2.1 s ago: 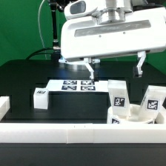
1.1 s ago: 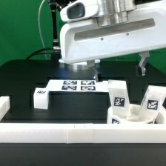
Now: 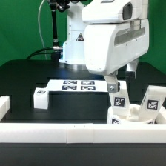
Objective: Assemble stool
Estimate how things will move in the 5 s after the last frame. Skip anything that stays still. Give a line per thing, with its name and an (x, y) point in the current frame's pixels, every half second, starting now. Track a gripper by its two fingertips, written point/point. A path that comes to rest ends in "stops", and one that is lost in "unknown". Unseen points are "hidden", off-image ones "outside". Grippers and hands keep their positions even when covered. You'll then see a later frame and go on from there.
white tagged stool leg: (120, 100) (120, 100) (119, 100) (119, 100) (121, 100) (128, 100) (133, 101) (137, 101) (144, 102) (150, 102) (152, 103)
white tagged stool leg: (152, 104) (152, 104) (151, 104) (150, 103) (151, 103) (154, 103) (156, 102) (156, 100) (150, 98) (144, 97) (142, 96)
round white stool seat: (131, 117) (131, 117) (130, 117) (128, 118) (130, 118) (134, 118) (137, 118) stops
gripper: (115, 91)/(128, 81) (121, 97)/(124, 86) (123, 98)/(125, 88) (122, 96)/(125, 90) (118, 96)/(130, 92) (120, 95)/(137, 93) (124, 95)/(142, 95) (127, 95)/(143, 96) (135, 94)/(146, 97) (144, 94)/(147, 99) (148, 90)/(149, 100)

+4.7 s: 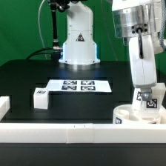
white tagged stool leg: (151, 102) (153, 103) (154, 103) (155, 103) (155, 103) (155, 103) (155, 103) (155, 103) (155, 103) (154, 104) (154, 105)
gripper: (146, 93)/(147, 98) (150, 87)/(152, 97) (149, 81)/(158, 88) (146, 79)/outside (142, 81)/outside (144, 84)/outside (146, 88)/outside (148, 95)/(160, 86) (143, 100)/(154, 91) (145, 98)/(153, 93) (143, 98)/(158, 96)

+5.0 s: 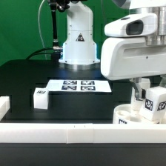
white tagged stool leg: (154, 105) (152, 105) (150, 105) (148, 104) (148, 103) (147, 102) stops
white tagged stool leg: (140, 96) (140, 96) (139, 96) (139, 96) (138, 95) stops
gripper: (143, 98)/(158, 96) (144, 97)/(161, 97) (143, 96)/(161, 97) (147, 95)/(162, 98) (156, 97)/(163, 100) (157, 95)/(157, 101) (159, 82)/(162, 90) (156, 82)/(165, 89) (150, 81)/outside (142, 82)/outside (143, 85)/outside

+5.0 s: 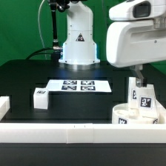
white tagged stool leg: (147, 102) (147, 102) (147, 102) (147, 102) (147, 101) (149, 101) (151, 101) (154, 101) (156, 101) (157, 100) (152, 101)
white tagged stool leg: (136, 95) (136, 95) (136, 95) (136, 95) (136, 95) (134, 95) (130, 96) (127, 97) (130, 93) (136, 90) (128, 92)
round white stool seat: (136, 116) (136, 116) (136, 116) (136, 116) (136, 116) (136, 117) (137, 117) (138, 118) (136, 115) (135, 112) (131, 115)
gripper: (143, 85)/outside (152, 92)/outside (150, 97)/(159, 88) (148, 98)/(157, 91) (148, 97)/(155, 92) (145, 96)/(159, 94) (147, 95)/(164, 95) (147, 94)/(164, 96) (152, 94)/(165, 97) (156, 93)/(165, 97) (161, 93)/(165, 98)

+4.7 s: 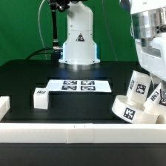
white tagged stool leg: (158, 100) (148, 102) stops
white tagged stool leg: (138, 89) (121, 95) stops
round white stool seat: (135, 112) (128, 117) stops
gripper: (160, 93)/(165, 97) (158, 90)/outside (152, 82)/(165, 87) (126, 81)/(149, 83) (123, 81)/(147, 83) (99, 79)/(125, 79) (78, 77)/(103, 76) (70, 81)/(101, 80) (50, 85)/(80, 83) (27, 89)/(56, 89) (23, 96)/(51, 96)

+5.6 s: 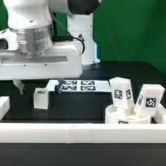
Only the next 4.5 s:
white tagged stool leg: (41, 98) (41, 98) (41, 98) (41, 98) (41, 98) (43, 99) (47, 95) (53, 87) (56, 83) (71, 77)
gripper: (27, 94)/(54, 93) (33, 91)/(60, 88) (26, 95)/(52, 95) (27, 96)/(52, 98) (29, 95)/(54, 97) (30, 98)/(52, 100) (36, 99)/(49, 100) (48, 84)/(61, 84) (49, 84)/(63, 85) (63, 76)/(77, 77)

